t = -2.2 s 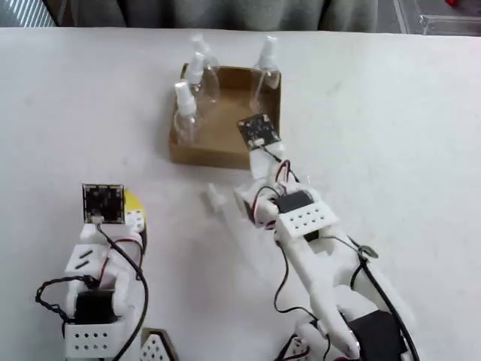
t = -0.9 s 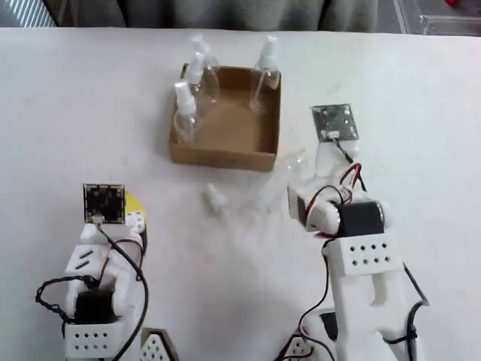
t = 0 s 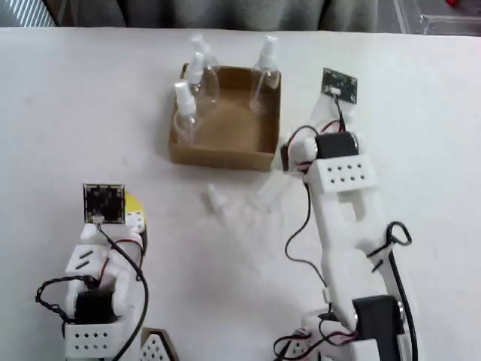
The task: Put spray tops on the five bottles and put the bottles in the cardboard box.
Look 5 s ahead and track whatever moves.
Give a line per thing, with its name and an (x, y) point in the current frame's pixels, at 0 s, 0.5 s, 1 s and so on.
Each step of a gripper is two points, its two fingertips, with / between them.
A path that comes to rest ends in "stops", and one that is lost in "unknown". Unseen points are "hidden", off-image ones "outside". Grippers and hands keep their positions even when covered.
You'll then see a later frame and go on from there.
clear plastic bottle: (280, 183) (280, 183) (280, 183) (280, 183) (280, 183) (279, 184) (302, 189) (328, 199) (327, 208) (327, 209) (330, 214)
right gripper: (289, 158)/(316, 162) (288, 152)/(315, 161) (284, 155)/(311, 166) (285, 159)/(310, 172) (283, 161)/(302, 180) (287, 164)/(303, 185) (299, 169)/(323, 182) (308, 195)/(342, 184) (307, 207)/(343, 196) (310, 198)/(344, 193) (315, 204)/(347, 202)

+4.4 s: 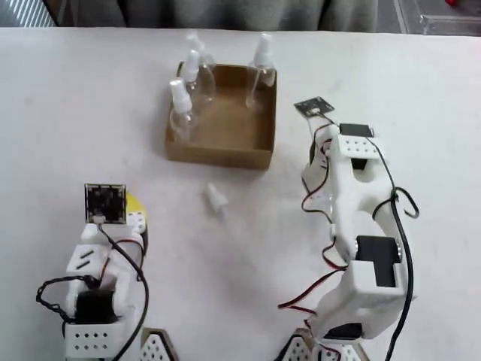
clear plastic bottle: (326, 208) (329, 213) (330, 216) stops
left gripper: (122, 190)/(127, 190) (122, 190)/(127, 190) (122, 190)/(127, 190) (122, 190)/(127, 190) (122, 190)/(127, 190) (136, 191)/(141, 191) (148, 190)/(153, 190) (172, 184)/(179, 184) (194, 184)/(205, 184) (202, 190)/(232, 180) (205, 197)/(235, 186)
right gripper: (309, 197)/(343, 192) (314, 203)/(347, 200) (316, 207)/(348, 206) (315, 208)/(346, 208) stops

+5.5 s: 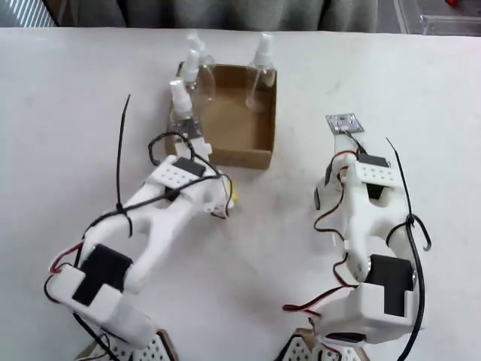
clear plastic bottle: (330, 220) (330, 220) (330, 220) (334, 214) (341, 175) (342, 138) (344, 117) (293, 148) (242, 178) (224, 198) (217, 204)
white spray top with tube: (224, 211) (217, 214) (211, 215) hidden hidden hidden (165, 159) (132, 129) (92, 82) (138, 76) (180, 101)
left gripper: (207, 203)/(233, 196) (210, 203)/(222, 200) (209, 202)/(219, 201) (194, 195)/(204, 194) (174, 185)/(185, 184) (164, 179)/(176, 177) (152, 161)/(167, 159) (109, 116)/(138, 108) (57, 67)/(102, 49) (111, 52)/(159, 46) (164, 71)/(202, 72)
right gripper: (318, 210)/(346, 211) (318, 210)/(346, 211) (318, 210)/(346, 211) (320, 207)/(350, 207) (324, 166)/(358, 166) (319, 128)/(360, 128) (326, 100)/(369, 102) (271, 141)/(316, 130) (219, 179)/(259, 160) (200, 201)/(232, 177) (195, 209)/(226, 185)

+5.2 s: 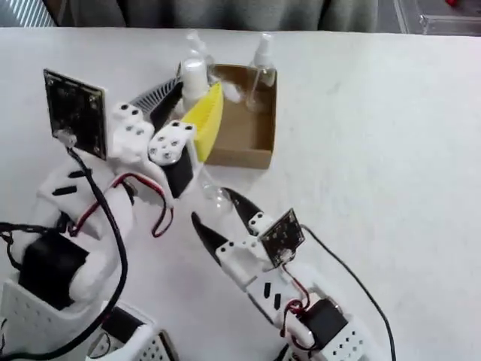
clear plastic bottle: (215, 206) (215, 206) (215, 206) (215, 206) (215, 206) (215, 206) (214, 209) (225, 204) (242, 193) (260, 177) (273, 152)
white spray top with tube: (197, 111) (196, 111) (198, 113) (201, 122) (203, 132) (207, 150) (203, 174) (215, 173) (238, 162) (261, 149) (278, 129)
left gripper: (185, 78)/(219, 82) (183, 79)/(218, 84) (186, 85)/(219, 88) (189, 97)/(221, 101) (192, 109)/(223, 114) (196, 135)/(225, 140) (191, 162)/(220, 167) (187, 172)/(225, 184) (183, 178)/(235, 201) (179, 194)/(223, 213) (203, 203)/(208, 205)
right gripper: (193, 212)/(224, 188) (193, 212)/(224, 188) (193, 212)/(224, 188) (193, 213)/(223, 188) (192, 213)/(223, 188) (191, 214)/(222, 189) (191, 217)/(220, 191) (202, 207)/(233, 184) (220, 189)/(256, 171) (237, 171)/(277, 157) (249, 147)/(294, 134)

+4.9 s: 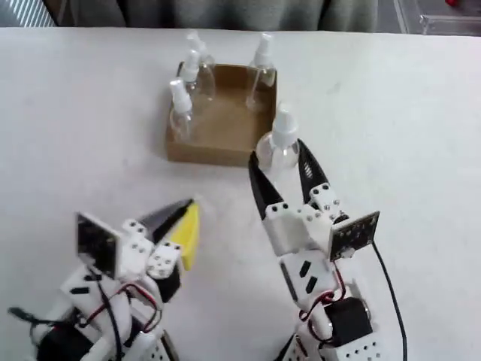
clear plastic bottle: (277, 156) (261, 138) (247, 156) (243, 167) (231, 168) (234, 174) (245, 159) (260, 133) (263, 119) (265, 108) (261, 113)
white spray top with tube: (282, 135) (263, 108) (250, 126) (250, 139) (241, 142) (247, 156) (254, 144) (266, 115) (268, 102) (268, 92) (265, 94)
left gripper: (192, 199)/(196, 202) (250, 217)/(253, 220) (240, 205)/(245, 210) (231, 201)/(236, 206) (232, 207)/(237, 211) (230, 208)/(235, 212) (196, 200)/(201, 203) (146, 192)/(151, 193) (142, 198)/(147, 198) (139, 202)/(144, 202) (139, 202)/(144, 202)
right gripper: (253, 152)/(298, 139) (235, 129)/(279, 114) (222, 151)/(268, 135) (220, 163)/(265, 145) (210, 162)/(256, 144) (213, 171)/(263, 157) (223, 154)/(270, 144) (241, 122)/(280, 114) (244, 106)/(282, 101) (247, 95)/(283, 91) (244, 102)/(279, 97)

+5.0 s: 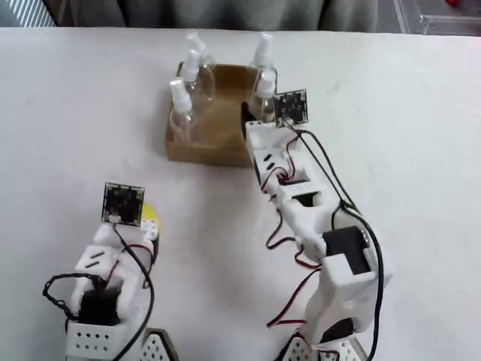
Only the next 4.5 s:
clear plastic bottle: (261, 113) (261, 114) (259, 113) (259, 117) (260, 119) (260, 121) stops
white spray top with tube: (265, 94) (265, 95) (261, 94) (261, 99) (263, 100) (264, 103) (265, 102) (267, 105) (262, 106) (262, 106)
right gripper: (244, 102)/(279, 97) (244, 103)/(279, 98) (243, 105)/(277, 98) (242, 108)/(276, 101) (244, 108)/(284, 99) (243, 110)/(292, 98) (244, 109)/(298, 98) (246, 106)/(300, 97) (251, 90)/(310, 83) (262, 89)/(296, 80)

